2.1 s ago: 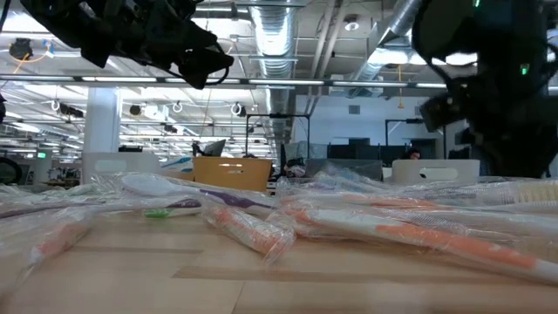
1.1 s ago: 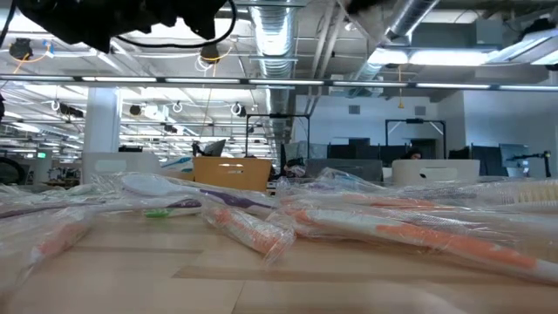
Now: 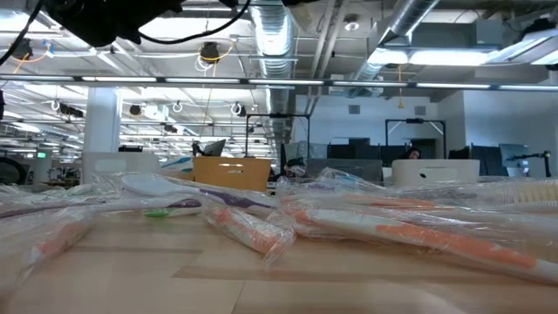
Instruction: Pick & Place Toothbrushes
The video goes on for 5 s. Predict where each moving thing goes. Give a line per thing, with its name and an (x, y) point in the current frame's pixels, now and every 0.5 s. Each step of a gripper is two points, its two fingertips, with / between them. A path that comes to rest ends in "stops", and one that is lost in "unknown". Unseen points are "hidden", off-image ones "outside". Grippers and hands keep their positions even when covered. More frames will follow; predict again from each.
wrapped orange toothbrush with yellowish bristles: (295, 2) (289, 7) (284, 11) (257, 11) (236, 27) (230, 46) (226, 59) (227, 84) (235, 124) (239, 147) (239, 149)
robot's left gripper: outside outside outside outside (231, 4)/(231, 3) (246, 48)/(246, 47) (229, 33)/(230, 32) (245, 79)/(245, 78) (249, 117)/(250, 116) (249, 144)/(250, 143) (241, 153)/(242, 152)
robot's right gripper: outside (285, 2)/(285, 2) (303, 20)/(304, 25) (369, 23)/(368, 28) (399, 11)/(398, 17) (397, 48)/(401, 48) (441, 57)/(442, 64) (468, 31)/(468, 49) (481, 31)/(475, 48) (473, 53)/(465, 62) (473, 53)/(465, 62)

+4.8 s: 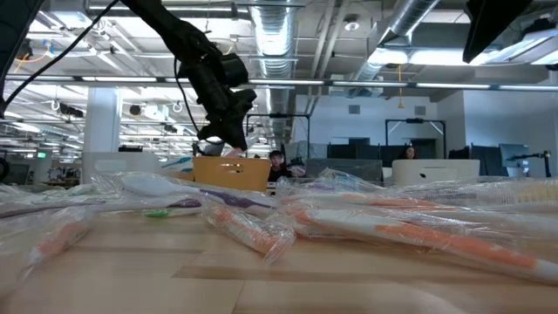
robot's left gripper: (242, 150)/(243, 149) (241, 157)/(245, 153) (244, 126)/(252, 117) (235, 50)/(236, 34) (221, 51)/(218, 35) (215, 69)/(210, 51) (212, 57)/(204, 36) (208, 67)/(197, 46) (208, 61)/(196, 39) (206, 50)/(191, 27) (207, 49)/(192, 25)
robot's right gripper: (473, 53)/(465, 62) (473, 53)/(465, 62) (473, 53)/(465, 62) (443, 18)/(431, 40) (430, 9)/(420, 34) (421, 48)/(415, 64) (394, 148)/(400, 142) (374, 167)/(380, 165) (363, 168)/(371, 166) (361, 175)/(369, 173) (366, 195)/(374, 190)

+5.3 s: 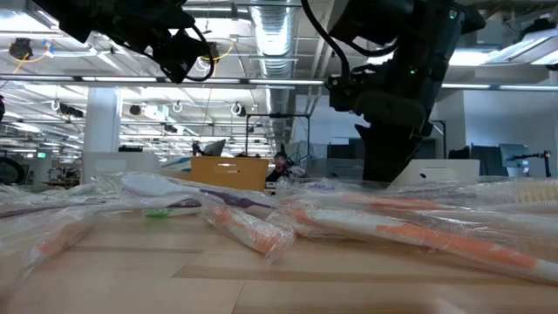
wrapped blue and white toothbrush: (398, 192) (407, 194) (411, 194) (420, 170) (427, 134) (399, 21) (397, 0) hidden hidden hidden hidden
robot's left gripper: (207, 49)/(192, 25) (207, 49)/(192, 25) (207, 49)/(192, 26) (211, 41)/(196, 17) (211, 40)/(196, 16) (215, 31)/(200, 7) outside outside outside outside outside
robot's right gripper: (365, 201)/(374, 196) (374, 217)/(384, 211) (375, 218)/(379, 216) (374, 207)/(374, 206) (381, 143)/(381, 143) (344, 22)/(344, 22) outside outside outside outside outside

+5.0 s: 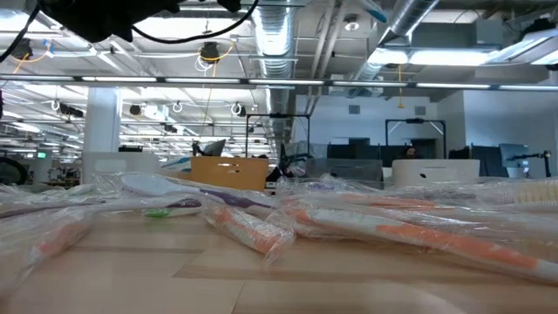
wrapped blue and white toothbrush: hidden hidden (342, 2) (303, 15) (237, 37) (181, 60) (165, 90) (148, 120) (149, 144) (163, 164) (166, 168)
robot's left gripper: outside outside outside outside outside (189, 34)/(190, 33) (178, 76)/(179, 75) (167, 105)/(168, 104) (167, 133)/(169, 132) (165, 129)/(169, 129) (181, 69)/(186, 62)
robot's right gripper: outside outside outside outside (415, 5)/(417, 8) (418, 12)/(420, 14) (418, 12)/(420, 14) (416, 13)/(418, 15) (416, 13)/(418, 15) (416, 13)/(418, 15) (408, 22)/(409, 22)

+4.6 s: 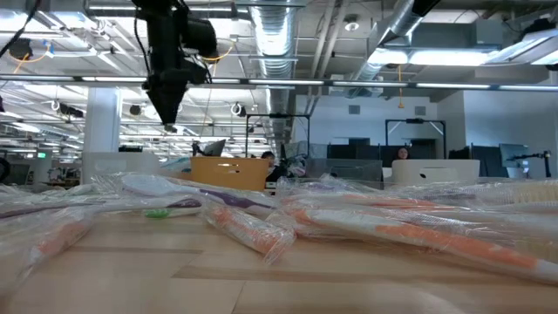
wrapped orange and white toothbrush: hidden hidden hidden hidden hidden hidden hidden hidden (415, 147) (386, 91) (340, 40)
robot's left gripper: (165, 121)/(170, 121) (185, 61)/(189, 52) (185, 66)/(183, 54) (181, 62)/(176, 48) (196, 53)/(188, 36) (199, 59)/(191, 42) (199, 59)/(191, 42) (198, 60)/(190, 42) (200, 78)/(188, 62) (211, 30)/(192, 12) (209, 16)/(191, 1)
robot's right gripper: (416, 13)/(418, 15) (412, 27)/(413, 27) (428, 19)/(423, 26) (467, 63)/(469, 74) (426, 149)/(426, 147) (403, 203)/(404, 197) (399, 224)/(399, 220) (400, 223)/(400, 222) (394, 178)/(394, 178) (348, 88)/(348, 88) outside

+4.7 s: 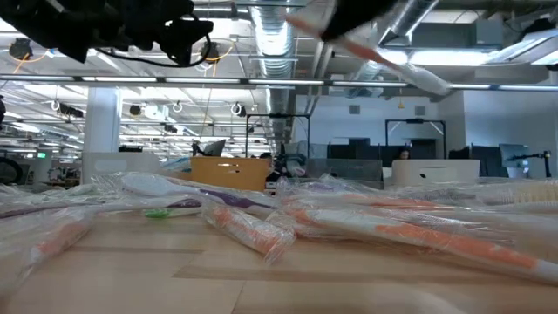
wrapped orange and white toothbrush: (366, 53) (322, 32) (278, 10) (260, 3) (259, 4) (258, 6) (256, 6) (259, 13) (224, 26) (237, 56) (231, 119)
robot's left gripper: (211, 26)/(193, 9) (217, 6)/outside outside outside outside outside outside outside (234, 28)/(234, 28) (242, 68)/(243, 68) (241, 118)/(241, 117)
robot's right gripper: (320, 34)/(320, 34) outside outside outside outside outside outside outside outside outside outside

